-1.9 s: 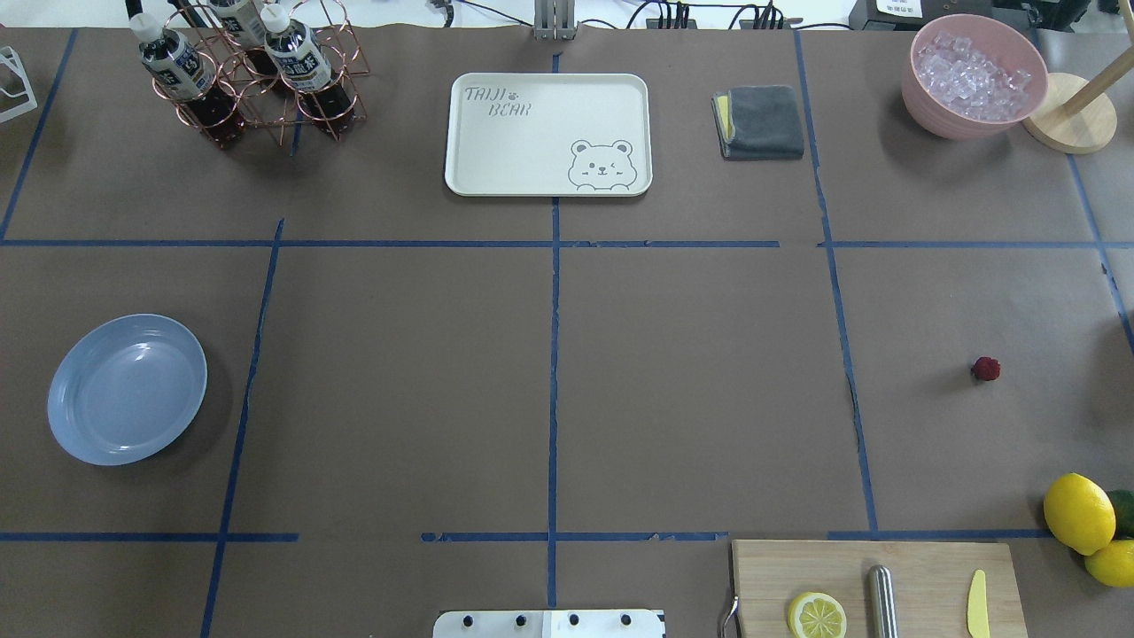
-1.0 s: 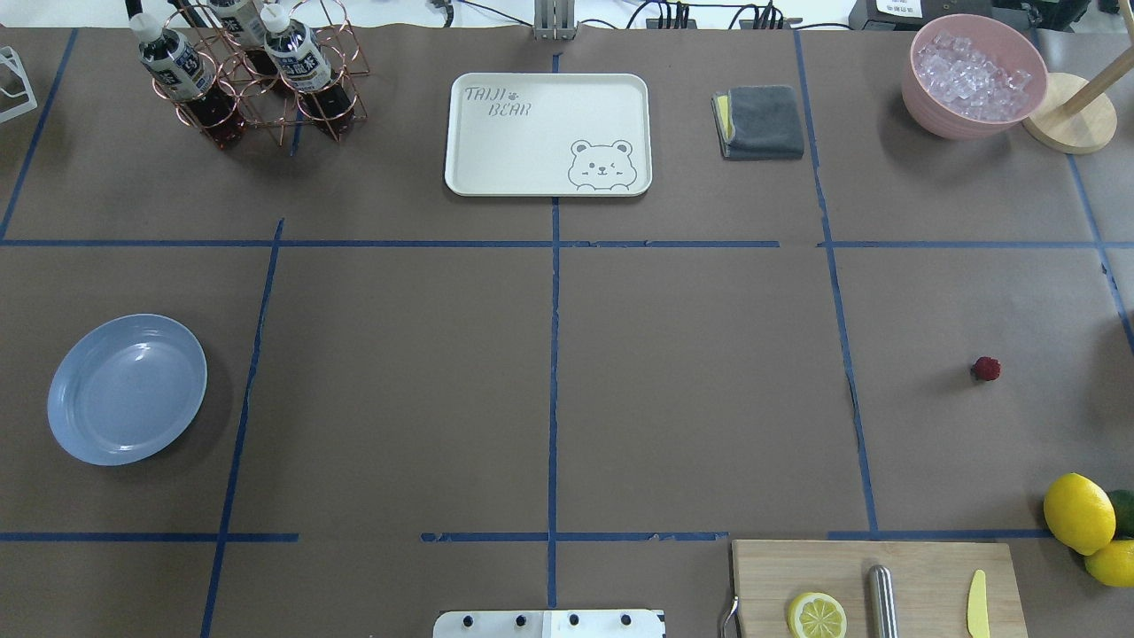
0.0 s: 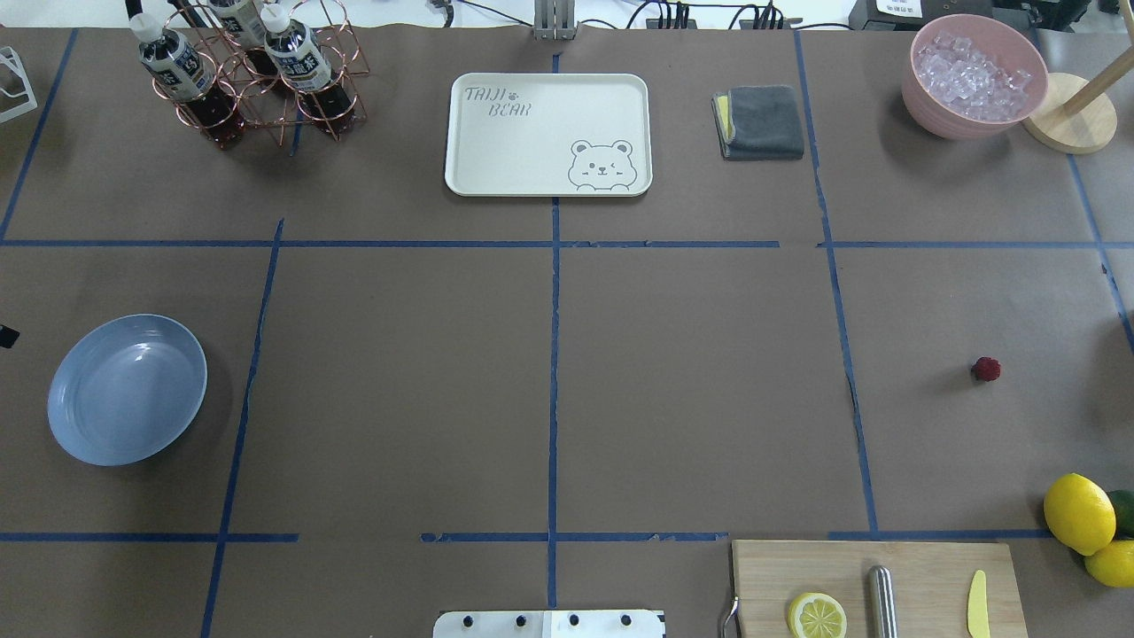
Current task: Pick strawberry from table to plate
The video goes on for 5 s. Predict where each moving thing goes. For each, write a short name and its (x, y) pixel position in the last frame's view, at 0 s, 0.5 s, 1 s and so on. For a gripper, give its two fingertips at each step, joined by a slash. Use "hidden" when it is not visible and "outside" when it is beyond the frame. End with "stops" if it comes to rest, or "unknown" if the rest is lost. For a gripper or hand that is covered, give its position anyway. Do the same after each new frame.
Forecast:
blue plate: (128, 390) (128, 390) (128, 390) (140, 382) (192, 354) (332, 331) (507, 363) (564, 377) (558, 378) stops
robot's left gripper: outside/(9, 340) (22, 348)/(66, 365) (53, 356)/(92, 373) (78, 361)/(94, 368) (118, 336)/(120, 337) (296, 325)/(299, 325) (477, 373)/(480, 372) (495, 384)/(498, 384) (487, 383)/(490, 383) (469, 382)/(503, 378) (463, 378)/(511, 372)
robot's right gripper: outside outside outside outside outside outside outside outside outside (1117, 325)/outside (1033, 354)/(1097, 347)

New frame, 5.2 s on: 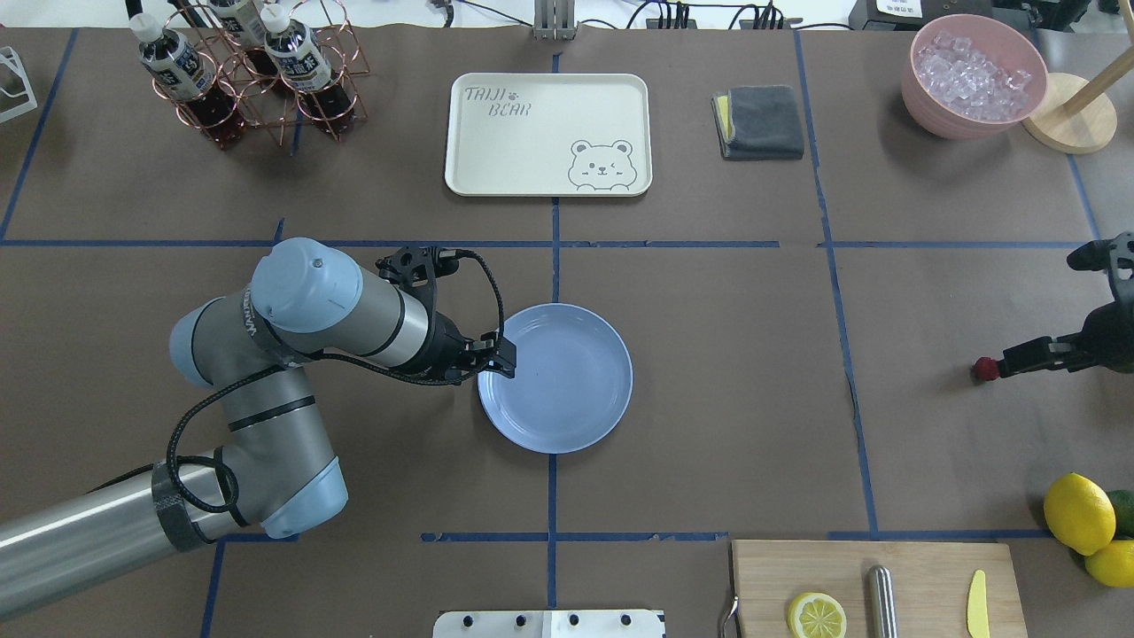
red strawberry: (985, 369) (985, 369) (985, 369) (985, 369) (924, 366) (810, 362) (697, 358) (569, 354) (550, 366) (560, 378) (560, 378)
robot's left gripper: (463, 377)/(512, 371) (462, 378)/(511, 371) (458, 378)/(508, 372) (458, 379)/(508, 372) (457, 379)/(508, 372) (450, 371)/(500, 364) (385, 315)/(434, 309) (340, 298)/(390, 290) stops
robot's right gripper: (1003, 369)/(1066, 363) (969, 382)/(1029, 376) (954, 365)/(1010, 363) (960, 368)/(1012, 367) (966, 370)/(1004, 369) (940, 360)/(961, 361) (734, 345)/(755, 353) (551, 348)/(573, 358) (539, 361)/(560, 371) (550, 375)/(571, 384) (532, 365)/(584, 388)

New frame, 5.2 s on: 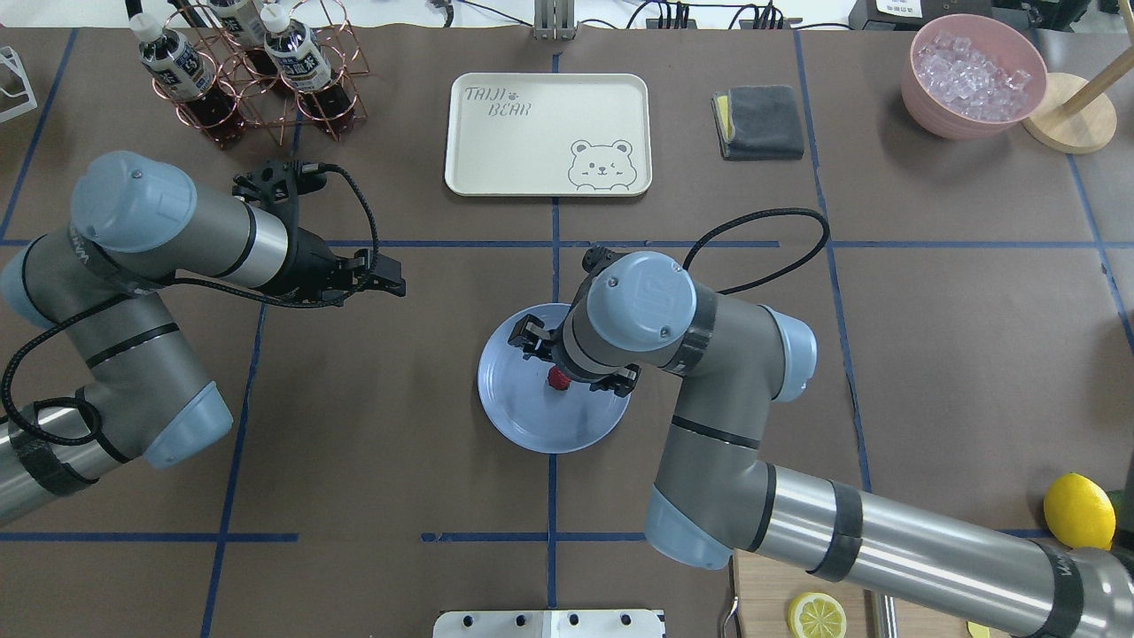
robot's left gripper: (346, 298)/(403, 290) (329, 295)/(387, 291) (208, 250)/(265, 263) outside/(35, 195) outside outside outside outside outside outside outside
robot's right gripper: (534, 355)/(593, 382) (647, 294)/(708, 327) (850, 261)/(916, 278) (1019, 267)/(1088, 271) outside outside outside outside outside stops

